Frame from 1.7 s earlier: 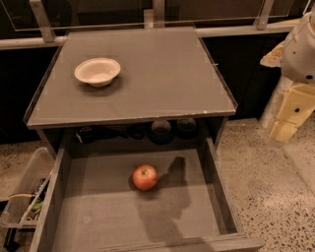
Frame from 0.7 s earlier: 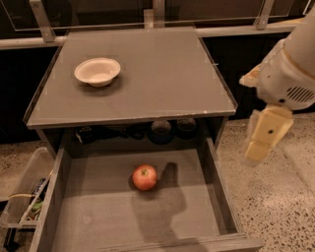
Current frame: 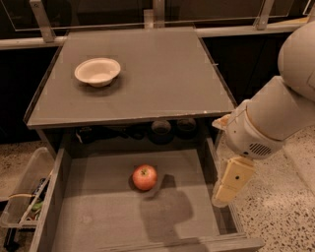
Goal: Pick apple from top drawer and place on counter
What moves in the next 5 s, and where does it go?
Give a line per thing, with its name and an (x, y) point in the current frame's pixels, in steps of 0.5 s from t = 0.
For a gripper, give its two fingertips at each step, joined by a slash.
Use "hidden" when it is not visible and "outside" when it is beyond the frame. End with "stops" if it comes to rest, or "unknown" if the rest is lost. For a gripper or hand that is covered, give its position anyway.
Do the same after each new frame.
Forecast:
robot gripper: (217, 204)/(213, 124) (214, 203)/(211, 122) (201, 200)/(200, 122) (183, 197)/(187, 124) (173, 198)/(179, 127) (166, 201)/(173, 133) (158, 205)/(166, 142) (154, 207)/(164, 147) (153, 208)/(164, 152) (148, 206)/(160, 154) (137, 200)/(149, 150)

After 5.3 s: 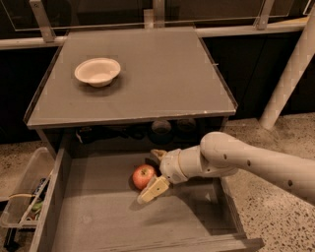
red apple: (145, 178) (145, 178) (144, 178) (145, 178) (144, 175) (143, 171) (143, 167) (147, 149) (154, 123) (159, 100) (157, 89)
robot gripper: (140, 201)/(152, 151) (139, 198)/(149, 154) (137, 188)/(143, 163) (137, 187)/(143, 163) (137, 185)/(142, 160) (137, 181)/(142, 156) (136, 177)/(141, 152) (140, 161)/(144, 134) (147, 135)/(150, 106) (152, 112)/(155, 82) (150, 100)/(155, 71)

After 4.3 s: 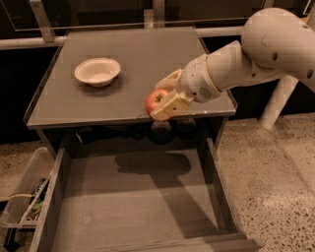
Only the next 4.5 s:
red apple: (159, 103) (158, 92) (156, 81) (154, 73) (153, 73) (149, 74) (148, 77) (148, 80) stops
robot gripper: (153, 116)/(156, 86) (151, 104)/(155, 75) (149, 92)/(154, 64) (146, 83)/(153, 56) (145, 82)/(153, 56) (141, 81)/(148, 58) (140, 84)/(147, 61) (140, 87)/(147, 65) stops

